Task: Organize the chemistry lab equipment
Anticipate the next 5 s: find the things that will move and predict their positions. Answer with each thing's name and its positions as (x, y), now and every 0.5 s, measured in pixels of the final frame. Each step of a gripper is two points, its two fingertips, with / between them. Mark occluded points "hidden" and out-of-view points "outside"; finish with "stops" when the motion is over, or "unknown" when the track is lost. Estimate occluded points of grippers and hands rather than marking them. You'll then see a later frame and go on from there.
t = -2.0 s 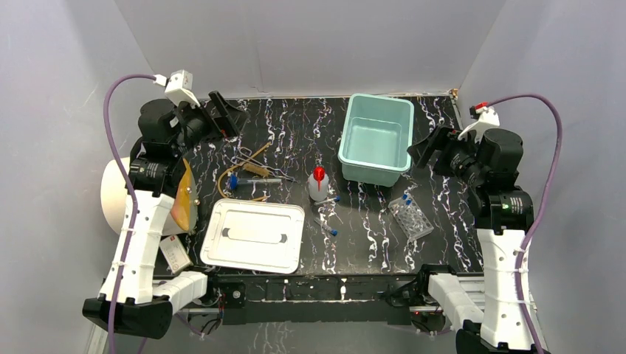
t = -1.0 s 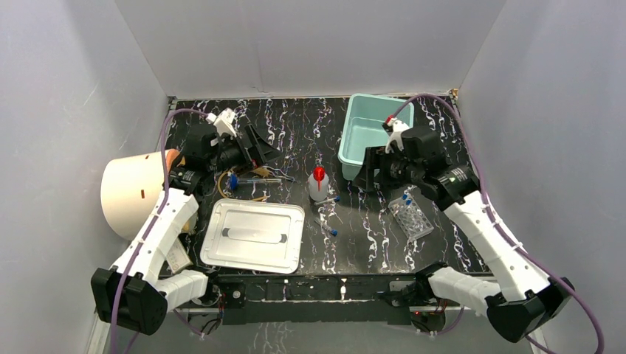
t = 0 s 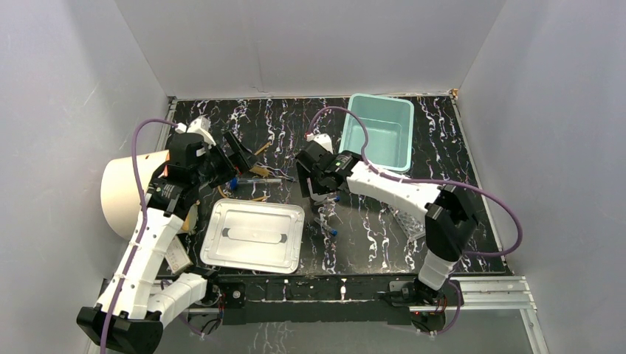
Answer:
wash bottle with red cap: (318, 185) (318, 184) (316, 177) (321, 139) (378, 108) (370, 112) (365, 118) (365, 126) stops
robot's left gripper: (234, 170)/(257, 159) (235, 171)/(258, 160) (235, 172)/(259, 161) (233, 174)/(257, 162) (236, 175)/(259, 163) (240, 176)/(262, 165) (241, 179)/(263, 168) (240, 179)/(263, 168) (240, 180)/(263, 170) (240, 181)/(263, 170) (245, 187)/(266, 175)
robot's right gripper: (308, 190)/(334, 185) (311, 182)/(333, 179) (308, 177)/(326, 173) (322, 127)/(343, 125) (376, 109)/(397, 112) (364, 113)/(382, 114) (360, 118)/(377, 117) (358, 123)/(375, 123) (356, 121)/(379, 121) (339, 134)/(363, 130) (318, 201)/(338, 190)

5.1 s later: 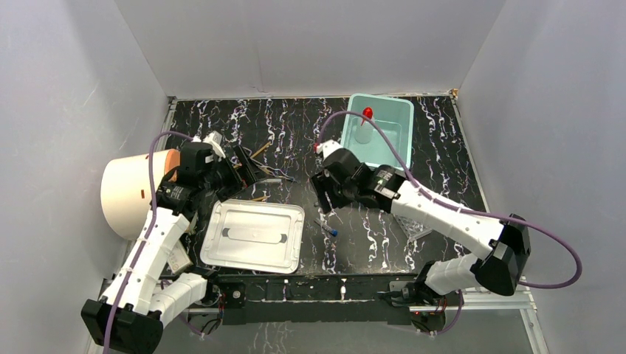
test tube with blue cap: (326, 227) hidden hidden hidden hidden (320, 229) (310, 225) (301, 221) (297, 222) (297, 220) (303, 203)
robot's left gripper: (245, 188)/(267, 176) (242, 188)/(263, 175) (237, 187)/(257, 172) (238, 188)/(259, 172) (243, 192)/(262, 177) (246, 195)/(264, 180) (266, 203)/(279, 191) (284, 210)/(293, 203) (291, 214)/(294, 211) (294, 212)/(295, 211) (300, 188)/(300, 186)
robot's right gripper: (319, 203)/(338, 193) (330, 233)/(347, 225) (326, 236)/(339, 229) (327, 233)/(334, 229) (324, 231)/(332, 228) (323, 228)/(327, 226) (310, 223)/(314, 221) (298, 220)/(301, 217) (293, 222)/(296, 219) (292, 218)/(301, 210) (305, 184)/(320, 188)

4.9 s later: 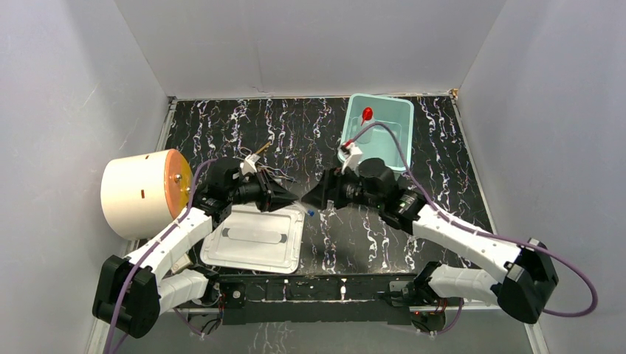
test tube with blue cap: (302, 208) (308, 180) (309, 177) (308, 177) hidden hidden hidden (406, 201) stops
robot's left gripper: (297, 200)/(298, 198) (302, 174)/(302, 172) (301, 172)/(301, 170) (300, 173)/(300, 171) (299, 191)/(299, 172) (286, 194)/(297, 179) (277, 202)/(292, 190) stops
robot's right gripper: (302, 198)/(318, 194) (305, 173)/(315, 182) (314, 170)/(319, 176) (312, 175)/(314, 179) (325, 175)/(327, 177) (355, 194)/(360, 195) (393, 201)/(398, 201) (402, 193)/(407, 193) (399, 195)/(404, 196) stops

